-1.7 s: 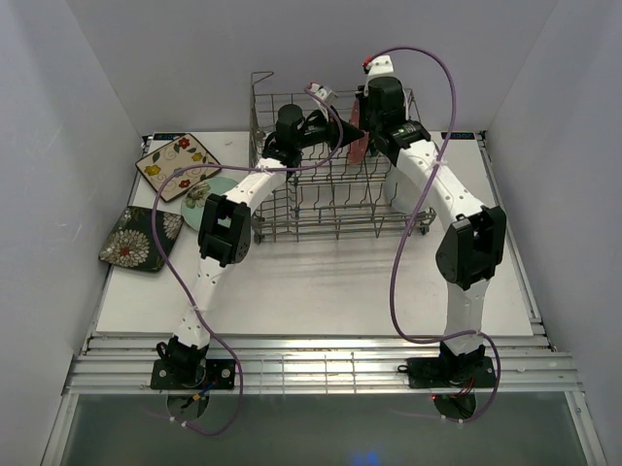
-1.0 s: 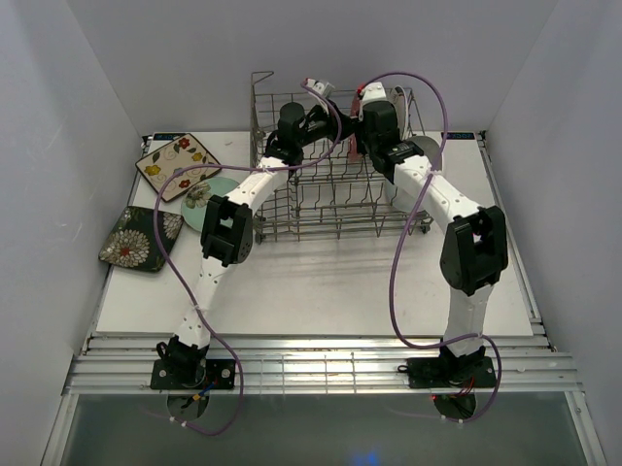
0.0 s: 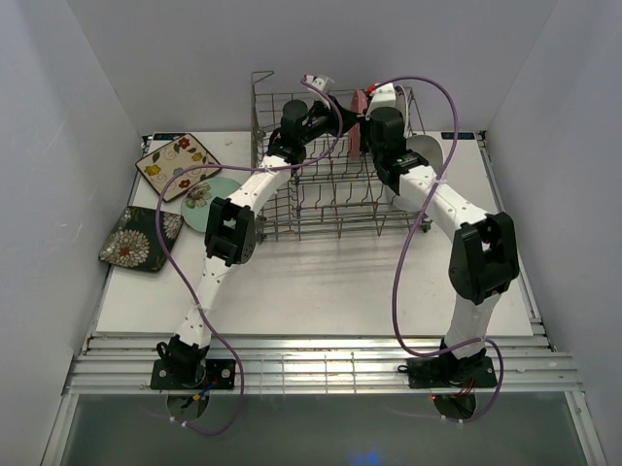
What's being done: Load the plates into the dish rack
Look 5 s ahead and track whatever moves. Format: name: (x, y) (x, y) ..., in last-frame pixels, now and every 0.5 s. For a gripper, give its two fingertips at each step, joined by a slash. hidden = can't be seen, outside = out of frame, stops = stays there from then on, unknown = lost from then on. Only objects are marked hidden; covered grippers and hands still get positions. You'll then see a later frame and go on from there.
left gripper: (361, 116)/(357, 120) (361, 115)/(356, 119) (360, 112)/(353, 115) (355, 110)/(345, 108) (355, 113)/(340, 104) (355, 117)/(337, 103) (354, 122)/(336, 107) (352, 128)/(333, 111) (343, 128)/(320, 107) (308, 123)/(282, 106) (255, 119)/(227, 114)
right gripper: (361, 130)/(366, 130) (361, 125)/(366, 125) (359, 121)/(366, 121) (357, 119)/(364, 119) (363, 122)/(375, 123) (369, 125)/(386, 127) (373, 129)/(393, 131) (375, 132)/(396, 135) (376, 138)/(398, 142) (369, 161)/(395, 166) (357, 196)/(386, 201)

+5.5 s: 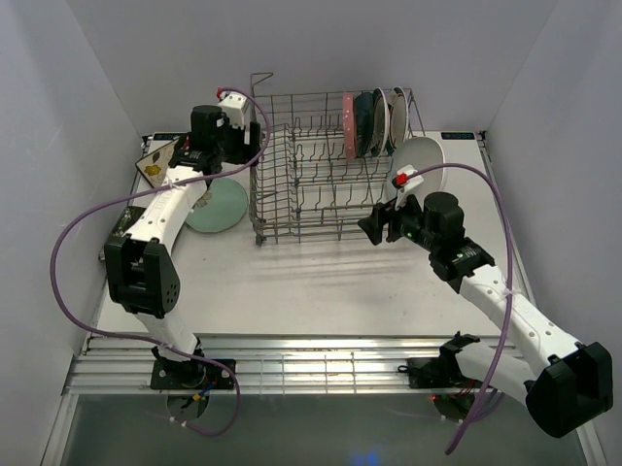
left gripper: (256, 122)/(236, 121) (253, 116)/(242, 116) (256, 111)/(250, 111) (254, 106)/(250, 106) (253, 104)/(248, 104) (267, 104)/(249, 103) (253, 101)/(229, 100) (207, 118)/(182, 114) (185, 186)/(160, 156) (202, 214)/(174, 185) (209, 224)/(179, 198)
right gripper: (358, 223)/(387, 230) (354, 226)/(372, 232) (357, 218)/(367, 222) (354, 214)/(364, 218) (353, 213)/(363, 217) (351, 214)/(364, 219) (351, 213)/(367, 218) (356, 204)/(378, 211) (354, 203)/(381, 213) (353, 209)/(383, 219) (350, 210)/(382, 221)

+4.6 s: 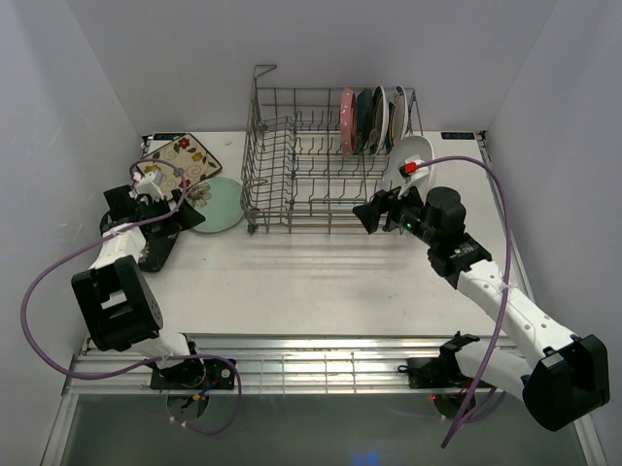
mint green flower plate: (214, 205) (214, 205) (214, 205) (214, 205) (214, 205) (214, 205) (215, 203) (214, 202) (210, 200) (204, 198) (190, 181)
left gripper: (205, 219)/(177, 190) (210, 225)/(179, 200) (202, 220)/(171, 203) (199, 220)/(177, 216) (204, 221)/(196, 237) (203, 221)/(198, 234) (203, 223)/(199, 230) (201, 221)/(198, 225) (194, 214)/(191, 217) (187, 208)/(184, 211) (172, 194)/(170, 197)
right gripper: (353, 210)/(384, 220) (349, 210)/(382, 221) (345, 211)/(378, 222) (343, 210)/(376, 221) (342, 210)/(375, 220) (342, 209)/(375, 219) (342, 209)/(375, 219) (342, 209)/(375, 219) (342, 209)/(375, 219) (342, 209)/(375, 219) (338, 212)/(370, 222)

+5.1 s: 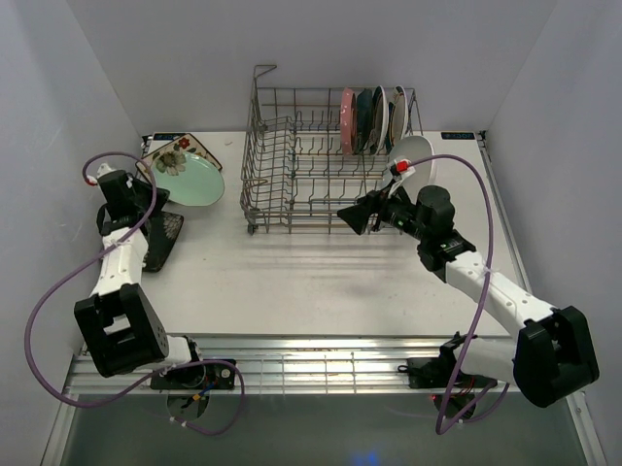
mint green flower plate: (188, 179) (167, 155) (156, 134) (159, 100) (182, 94) (236, 115) (237, 119) (241, 119) (243, 119) (246, 120) (249, 125)
left gripper: (170, 192)/(168, 195) (150, 171)/(148, 175) (138, 153)/(137, 157) (138, 123)/(137, 127) (158, 117)/(156, 121) (208, 130)/(206, 134) (210, 135)/(208, 138) (213, 134)/(211, 138) (215, 134)/(213, 138) (218, 133)/(215, 138) (225, 129)/(215, 141)
right gripper: (337, 213)/(369, 222) (327, 204)/(358, 212) (321, 191)/(352, 197) (307, 172)/(337, 178) (287, 157)/(316, 164) (276, 142)/(301, 148) (274, 131)/(295, 139) (273, 128)/(288, 134) (275, 128)/(286, 133) (278, 128)/(284, 132) (281, 134)/(285, 137)

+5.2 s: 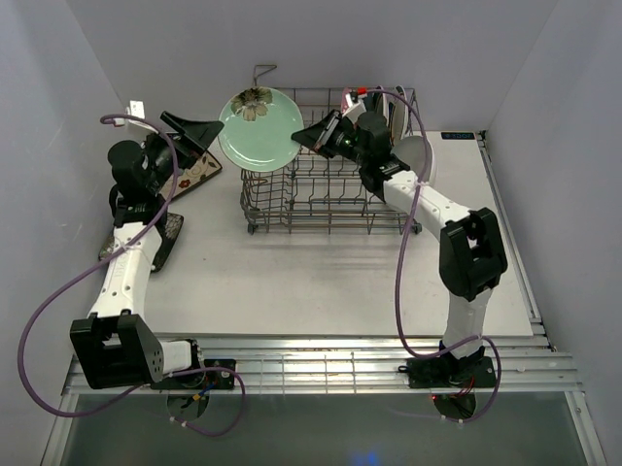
mint green flower plate: (260, 129) (299, 123) (338, 132) (370, 153) (395, 164) (403, 153) (402, 153) (396, 160) (390, 165) (387, 167) (386, 167)
left gripper: (224, 123)/(208, 148) (220, 135)/(203, 161) (220, 151)/(201, 171) (230, 175)/(202, 174) (230, 185)/(202, 178) stops
right gripper: (291, 136)/(294, 139) (328, 132)/(332, 135) (364, 139)/(368, 142) (394, 156)/(399, 157) (410, 160)/(416, 161) (413, 149)/(419, 150) (409, 148)/(415, 149) (398, 151)/(404, 151) (387, 154)/(393, 154) (382, 154)/(388, 154) (379, 154)/(387, 154)

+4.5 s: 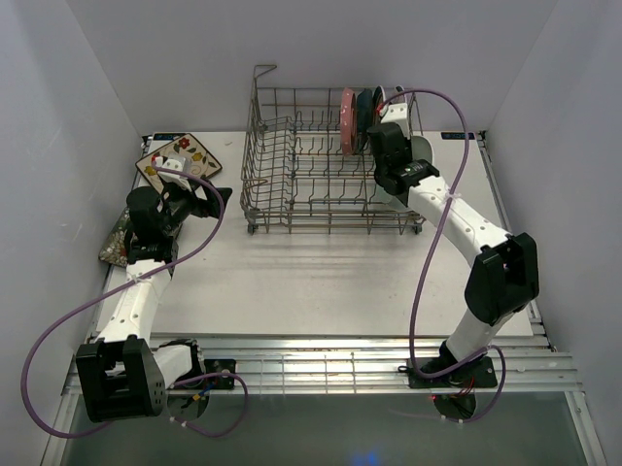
left gripper: (232, 189)/(203, 180) (232, 189)/(203, 180) (232, 189)/(203, 180) (232, 189)/(203, 179) (231, 190)/(203, 178) (228, 190)/(202, 177) (220, 187)/(198, 175) (208, 190)/(188, 177) (184, 206)/(165, 189) (168, 224)/(147, 204) (152, 239)/(130, 220)
right gripper: (382, 154)/(388, 154) (379, 154)/(387, 154) (376, 153)/(386, 153) (374, 152)/(388, 152) (376, 149)/(400, 149) (378, 149)/(409, 149) (377, 156)/(408, 156) (376, 161)/(407, 161) (373, 163)/(404, 163) (372, 165)/(403, 165) (369, 167)/(401, 168)

